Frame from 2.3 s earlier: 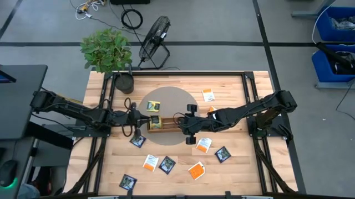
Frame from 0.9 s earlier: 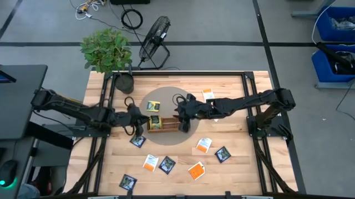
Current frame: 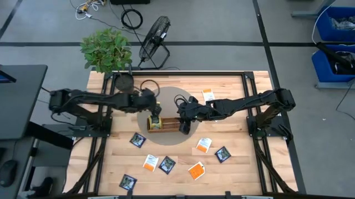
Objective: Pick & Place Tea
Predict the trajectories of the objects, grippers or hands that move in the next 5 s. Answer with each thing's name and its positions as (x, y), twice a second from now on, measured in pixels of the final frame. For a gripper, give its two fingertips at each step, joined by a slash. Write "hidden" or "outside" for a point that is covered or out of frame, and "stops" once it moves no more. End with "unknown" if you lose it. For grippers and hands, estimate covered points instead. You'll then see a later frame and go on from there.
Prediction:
robot's left gripper: (152, 100)/(155, 103) (150, 96)/(159, 102) (148, 93)/(157, 98) (148, 100)/(157, 106) (148, 101)/(157, 107) (148, 102)/(157, 107) (150, 103)/(156, 106) (152, 104)/(153, 105) (153, 105)/(153, 105) (153, 104)/(153, 104) (150, 103)/(151, 105)
robot's right gripper: (175, 119)/(177, 113) (177, 125)/(178, 119) stops

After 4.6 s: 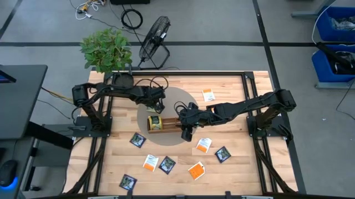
yellow-green tea bag: (153, 107) (153, 107) (153, 107) (153, 107) (153, 107) (153, 106) (153, 104) hidden (157, 85) stops
robot's left gripper: (154, 103)/(154, 103) (147, 103)/(149, 106) (144, 99)/(151, 104) (149, 101)/(156, 105) (149, 103)/(156, 107) (152, 103)/(154, 104) (154, 102)/(154, 102) (155, 96)/(155, 96) (157, 81)/(157, 81) stops
robot's right gripper: (176, 126)/(178, 120) (177, 128)/(178, 121) (177, 128)/(178, 121) (177, 128)/(178, 121) (177, 128)/(178, 121) (177, 128)/(178, 121) (177, 128)/(178, 121) (177, 127)/(179, 120) (173, 108)/(176, 102) (166, 101)/(172, 92) (162, 96)/(169, 87)

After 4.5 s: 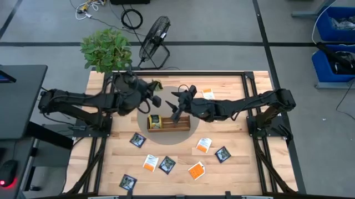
yellow-green tea bag: (158, 86) (159, 86) (160, 86) (161, 86) (161, 86) (161, 86) (166, 92) (171, 100) (171, 106) (171, 109) (170, 109)
robot's left gripper: (157, 82)/(157, 82) (158, 82)/(158, 82) (160, 82)/(160, 82) (161, 82)/(161, 82) (161, 82)/(161, 82) (161, 85)/(162, 86) (159, 90)/(161, 93) (162, 99)/(165, 109) (165, 98)/(168, 110) (169, 102)/(170, 112) (171, 104)/(172, 110)
robot's right gripper: (166, 101)/(172, 92) (162, 96)/(169, 87) (162, 93)/(169, 85) (164, 90)/(167, 86) (166, 88)/(166, 88) (166, 88)/(166, 88) (173, 91)/(173, 91) (178, 101)/(178, 101) (178, 107)/(178, 107) stops

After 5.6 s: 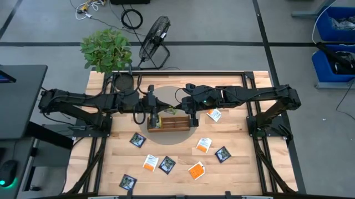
yellow-green tea bag: (170, 110) (166, 107) (161, 110) (155, 113) (153, 116) (155, 119) stops
robot's left gripper: (171, 106)/(171, 106) (167, 104)/(167, 104) (157, 107)/(157, 107) (150, 111)/(150, 111) (148, 111)/(148, 111) (153, 116)/(153, 116) stops
robot's right gripper: (176, 108)/(176, 108) (185, 110)/(185, 105) (187, 114)/(188, 108) (184, 114)/(184, 108) stops

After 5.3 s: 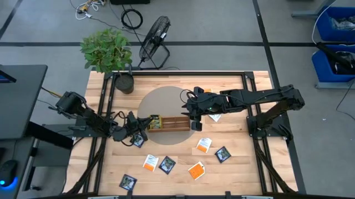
orange and white tea bag: (204, 145) (204, 145) (204, 145) (204, 145) (204, 145) (204, 145) (204, 145) (204, 143) (204, 142) (203, 140) (201, 137)
robot's left gripper: (153, 118)/(153, 118) (152, 118)/(153, 119) (152, 117)/(154, 119) (160, 121)/(161, 124) stops
robot's right gripper: (182, 113)/(182, 107) (182, 113)/(182, 107) (182, 114)/(183, 108) (202, 114)/(203, 108) (211, 130)/(213, 125) (210, 142)/(211, 137) (208, 144)/(212, 134) (208, 142)/(212, 133) (210, 139)/(212, 132) (211, 135)/(211, 135) (206, 131)/(206, 131)

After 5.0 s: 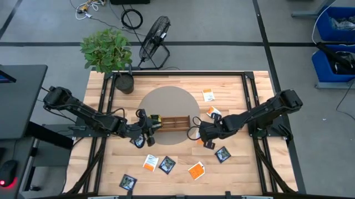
orange and white tea bag: (201, 137) (189, 127) (179, 119) (168, 116) (164, 118) (165, 119) (166, 122) (168, 123) stops
robot's left gripper: (161, 123)/(162, 126) (164, 121)/(166, 124) (165, 119)/(166, 122) (162, 115)/(163, 118) (161, 116)/(162, 118) (161, 116)/(162, 118) (160, 116)/(162, 119) (156, 124)/(157, 127) (154, 148)/(153, 154) (151, 151)/(150, 160) (151, 152)/(150, 157)
robot's right gripper: (206, 131)/(206, 131) (193, 119)/(193, 119) (184, 112)/(184, 112) (173, 110)/(173, 110) (172, 112)/(172, 112) (172, 114)/(172, 114) (173, 118)/(174, 111) (191, 107)/(194, 99) (196, 114)/(199, 106) (195, 118)/(198, 110) (195, 118)/(198, 110)

